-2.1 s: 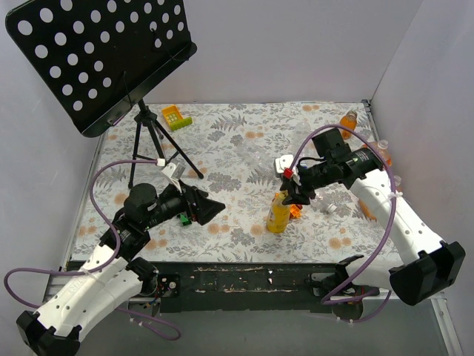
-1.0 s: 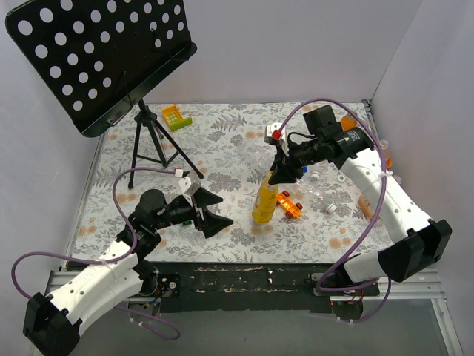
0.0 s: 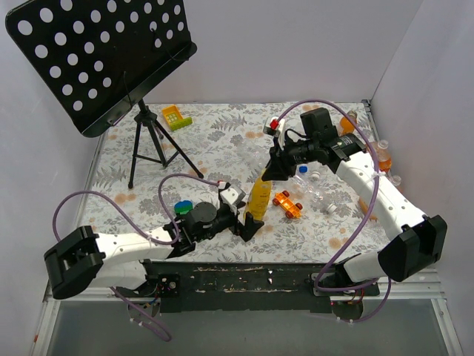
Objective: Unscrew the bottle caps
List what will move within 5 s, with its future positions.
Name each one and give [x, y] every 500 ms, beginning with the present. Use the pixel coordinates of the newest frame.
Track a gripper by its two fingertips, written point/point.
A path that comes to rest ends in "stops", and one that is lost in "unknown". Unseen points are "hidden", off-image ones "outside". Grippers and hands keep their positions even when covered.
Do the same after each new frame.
yellow juice bottle: [258, 199] [258, 200] [258, 202] [254, 207] [243, 216] [236, 225] [234, 227] stops
yellow bottle cap: [267, 171] [266, 172] [266, 174] [266, 179] [264, 190] [264, 201] stops
robot's left gripper: [245, 203]/[263, 221] [248, 196]/[269, 212] [253, 199]/[269, 213] [256, 205]/[265, 214] [244, 213]/[251, 225] [238, 222]/[244, 235] [236, 224]/[241, 238] stops
robot's right gripper: [261, 177]/[263, 172] [261, 179]/[262, 174] [260, 181]/[262, 176] [262, 184]/[263, 179] [261, 195]/[260, 189] [264, 207]/[262, 201] stops

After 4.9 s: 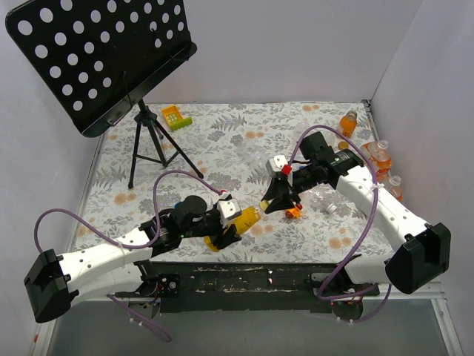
yellow juice bottle: [233, 228] [233, 228] [232, 231] [230, 232] [232, 231] [234, 227] [233, 224] [231, 218] [231, 211] [228, 209] [227, 208]
yellow bottle cap: [264, 205] [264, 204] [261, 210] [261, 211] [263, 208] [264, 203] [263, 200] [262, 196] [263, 191] [258, 186] [257, 184]
robot's left gripper: [236, 224]/[241, 238] [236, 224]/[241, 238] [233, 228]/[238, 241] [232, 229]/[237, 242] [234, 226]/[239, 239] [236, 223]/[242, 235] [237, 222]/[243, 235] [235, 216]/[237, 229] [235, 210]/[237, 221] [227, 203]/[233, 215] [230, 204]/[236, 217]
robot's right gripper: [264, 209]/[262, 202] [264, 208]/[262, 201] [271, 203]/[269, 188] [273, 200]/[271, 185] [269, 206]/[267, 195] [263, 206]/[263, 198] [263, 203]/[263, 202] [262, 201]/[260, 195] [268, 197]/[265, 179] [260, 191]/[266, 178] [256, 187]/[259, 183]

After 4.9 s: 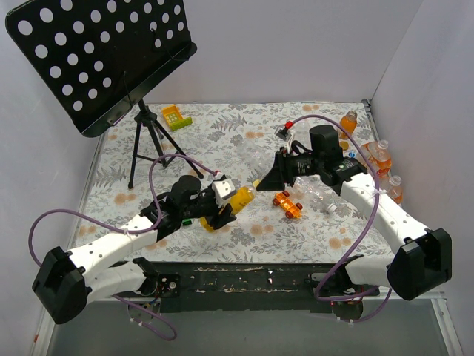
yellow juice bottle: [227, 208] [227, 208] [227, 214] [230, 218] [231, 217] [231, 216] [232, 214] [233, 215] [233, 216] [230, 214] [227, 214]
yellow bottle cap: [257, 184] [256, 185] [258, 191] [261, 197] [261, 196] [261, 194] [262, 192] [264, 191] [263, 194] [261, 193] [258, 193]
robot's left gripper: [229, 204]/[236, 217] [230, 205]/[236, 217] [230, 209]/[236, 222] [234, 218]/[235, 230] [229, 211]/[232, 224] [229, 211]/[233, 224] [233, 211]/[239, 223] [236, 211]/[241, 223] [235, 214]/[239, 226] [234, 212]/[236, 224] [226, 207]/[230, 220]
robot's right gripper: [256, 188]/[260, 183] [255, 187]/[258, 184] [257, 193]/[258, 189] [265, 202]/[262, 194] [267, 204]/[264, 185] [275, 189]/[276, 170] [266, 192]/[269, 180] [263, 191]/[264, 189] [263, 194]/[262, 192] [263, 194]/[262, 189] [266, 196]/[266, 175]

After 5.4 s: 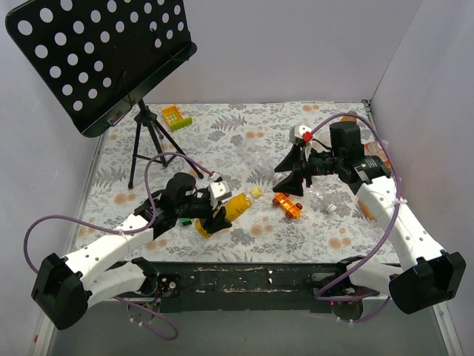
yellow juice bottle: [225, 214] [230, 215] [232, 214] [233, 214] [234, 217] [233, 219] [229, 220] stops
yellow bottle cap: [256, 192] [261, 194] [264, 192] [264, 192] [264, 194] [267, 199] [262, 199] stops
robot's left gripper: [227, 212]/[232, 224] [231, 211]/[237, 224] [233, 210]/[239, 222] [235, 210]/[241, 223] [235, 211]/[241, 224] [236, 216]/[239, 229] [232, 218]/[235, 230] [229, 217]/[233, 228] stops
robot's right gripper: [272, 189]/[274, 171] [270, 192]/[275, 181] [269, 193]/[273, 185] [265, 193]/[268, 189] [264, 194]/[266, 192] [269, 202]/[267, 194] [270, 191]/[270, 191] [268, 192]/[268, 188] [263, 196]/[265, 189] [259, 197]/[263, 194] [260, 199]/[261, 197]

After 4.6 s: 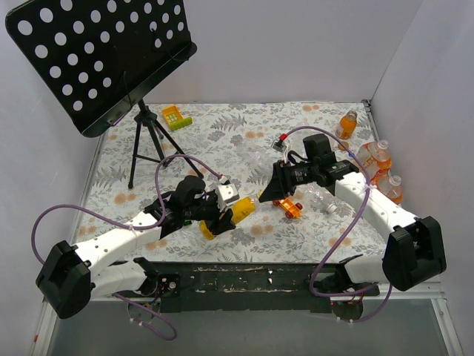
yellow bottle cap: [261, 196] [263, 196] [266, 199] [269, 203] [267, 203] [265, 203] [261, 201] [261, 198] stops
robot's left gripper: [231, 214]/[235, 226] [232, 216]/[236, 228] [237, 218]/[238, 230] [240, 224]/[239, 234] [237, 220]/[238, 231] [233, 220]/[235, 231] [231, 219]/[233, 231] [229, 216]/[233, 227] [233, 216]/[237, 227] stops
robot's right gripper: [259, 199]/[262, 196] [262, 201]/[262, 198] [267, 202]/[264, 194] [270, 205]/[267, 198] [271, 204]/[268, 197] [266, 207]/[263, 200] [266, 208]/[263, 197] [263, 199]/[266, 190] stops

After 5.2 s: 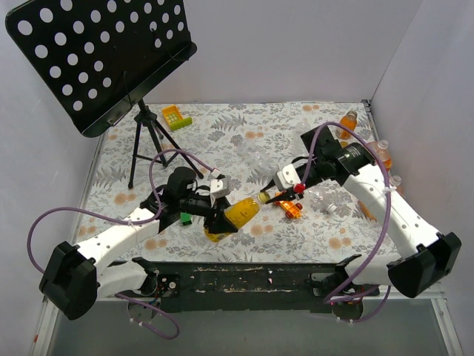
yellow bottle cap: [264, 197] [262, 198] [260, 200] [258, 202] [258, 197] [258, 196] [258, 195] [258, 195] [261, 196] [267, 195] [274, 195]
robot's right gripper: [265, 200]/[261, 192] [267, 202]/[263, 194] [265, 205]/[262, 198] [266, 206]/[263, 188] [256, 201]/[261, 193] [256, 201]/[259, 199] [255, 202]/[259, 197] [254, 199]/[257, 196] [258, 202]/[257, 196] [266, 204]/[262, 196] [277, 204]/[272, 198]

